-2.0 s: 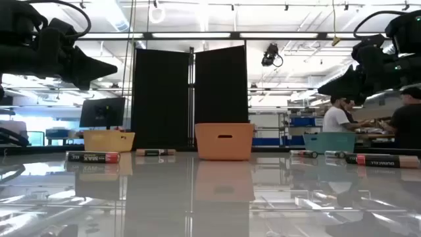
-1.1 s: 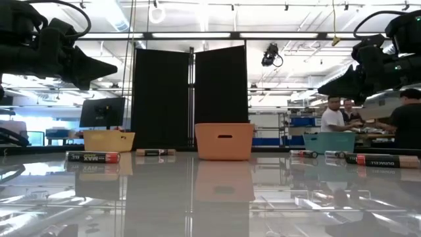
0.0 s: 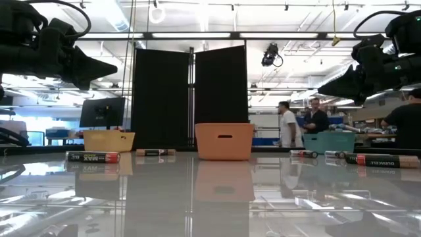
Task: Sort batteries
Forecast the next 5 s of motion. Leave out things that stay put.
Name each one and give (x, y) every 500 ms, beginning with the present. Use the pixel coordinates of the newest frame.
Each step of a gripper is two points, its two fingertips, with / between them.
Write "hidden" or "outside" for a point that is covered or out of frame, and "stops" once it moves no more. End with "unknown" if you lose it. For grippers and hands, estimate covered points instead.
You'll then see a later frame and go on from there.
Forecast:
robot's left gripper: (115, 71)/(115, 70) (115, 71)/(115, 70) (115, 71)/(115, 70) (115, 71)/(115, 70) (115, 71)/(115, 70) (115, 71)/(115, 70) (116, 64)/(116, 64) (116, 57)/(116, 57) stops
robot's right gripper: (318, 91)/(318, 92) (318, 91)/(318, 92) (318, 91)/(318, 92) (318, 90)/(318, 91) (317, 87)/(317, 87) (317, 51)/(317, 51) (307, 62)/(307, 62) (297, 86)/(297, 86) (288, 115)/(290, 116) (294, 115)/(294, 115) (295, 115)/(295, 115)

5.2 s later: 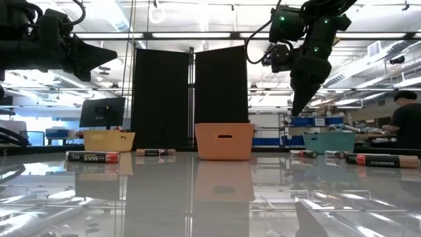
robot's left gripper: (116, 56)/(116, 56) (115, 56)/(114, 56) (118, 69)/(117, 69) (120, 73)/(120, 73) (120, 73)/(120, 73) (120, 74)/(120, 74) (124, 77)/(123, 77) stops
robot's right gripper: (294, 115)/(294, 115) (287, 106)/(287, 106) (280, 102)/(280, 102) (281, 105)/(281, 105) (281, 120)/(281, 120) (286, 138)/(285, 138) (290, 148)/(289, 147) (292, 149)/(291, 148) (296, 154)/(294, 153) stops

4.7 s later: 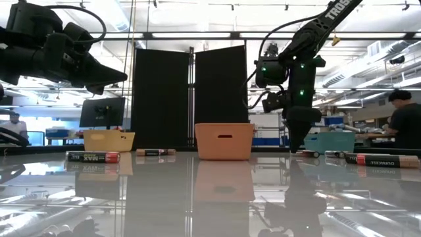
small silver and red battery: (302, 153) (301, 153) (300, 152) (299, 150) (261, 117) (235, 105) hidden hidden hidden hidden hidden
robot's left gripper: (126, 77)/(126, 77) (126, 77)/(126, 77) (126, 77)/(126, 77) (126, 77)/(126, 77) (126, 77)/(126, 77) (126, 77)/(126, 77) (127, 79)/(127, 79) (128, 85)/(127, 84) (129, 84)/(129, 84) (128, 98)/(128, 97) (133, 110)/(133, 110)
robot's right gripper: (293, 152)/(292, 152) (296, 154)/(295, 153) (299, 159)/(299, 158) (291, 150)/(291, 149) (251, 114)/(252, 115) (224, 102)/(225, 103) (219, 134)/(220, 134) (220, 152)/(222, 152) (209, 120)/(209, 121) (209, 99)/(209, 99) (219, 96)/(219, 96)

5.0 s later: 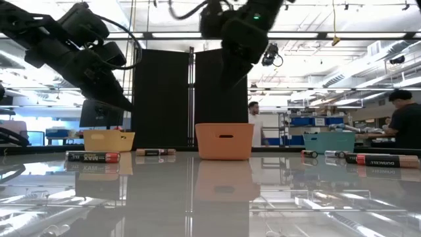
black and copper Duracell battery: (149, 152) (149, 152) (149, 152) (149, 152) (149, 152) (149, 152) (147, 152) (151, 148) (174, 115) (185, 69) (197, 36)
robot's left gripper: (133, 110)/(133, 110) (134, 115)/(134, 115) (139, 137)/(139, 135) (140, 149)/(142, 150) (142, 156)/(144, 157) (141, 158)/(142, 158) (141, 154)/(141, 154) (146, 150)/(146, 149) (171, 117)/(171, 115) (188, 64)/(187, 61) (198, 28)/(196, 25)
robot's right gripper: (219, 96)/(219, 96) (255, 89)/(255, 89) (265, 91)/(265, 91) (265, 91)/(265, 91) (264, 90)/(264, 90) (264, 90)/(265, 90) (266, 89)/(266, 89) (266, 89)/(266, 89) (250, 75)/(251, 75) (235, 45)/(235, 46) (229, 14)/(232, 20)

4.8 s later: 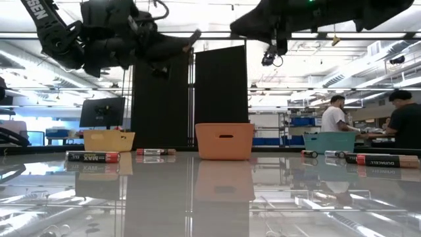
black and copper Duracell battery: (191, 41) (206, 28) (220, 14) (231, 4) (231, 3) (231, 2) (231, 4) (239, 9) (268, 41) (296, 84) hidden
robot's left gripper: (191, 45)/(189, 42) (211, 19)/(210, 15) (228, 15)/(227, 11) (230, 11)/(228, 8) (230, 10)/(229, 6) (231, 7)/(229, 4) (231, 10)/(230, 6) (233, 25)/(230, 16) (223, 53)/(223, 48) (205, 62)/(204, 58) (195, 65)/(194, 61)
robot's right gripper: (230, 27)/(232, 30) (230, 1)/(233, 10) outside/(233, 7) outside outside outside outside outside (268, 40)/(271, 41) (301, 106)/(304, 106) (319, 138)/(323, 137)

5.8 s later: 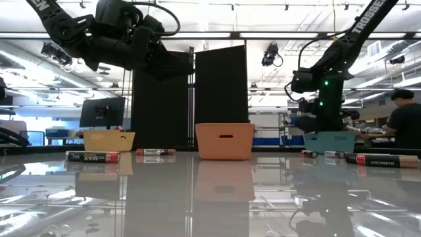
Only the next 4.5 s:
Energizer MAX battery: (93, 157) (93, 157) (93, 157) (93, 157) (93, 157) (95, 157) (97, 157) (99, 157) (104, 154) (111, 144)
robot's left gripper: (194, 71)/(193, 67) (194, 71)/(193, 67) (183, 69)/(181, 65) (139, 78)/(138, 77) (95, 99)/(90, 96) (85, 132)/(72, 130) (97, 152)/(87, 152) (94, 157)/(84, 158) (96, 162)/(88, 162) (99, 163)/(96, 163)
robot's right gripper: (321, 146)/(327, 145) (320, 122)/(324, 122) (289, 101)/(289, 101) (270, 80)/(270, 80) (264, 79)/(264, 79) (258, 76)/(258, 76) stops

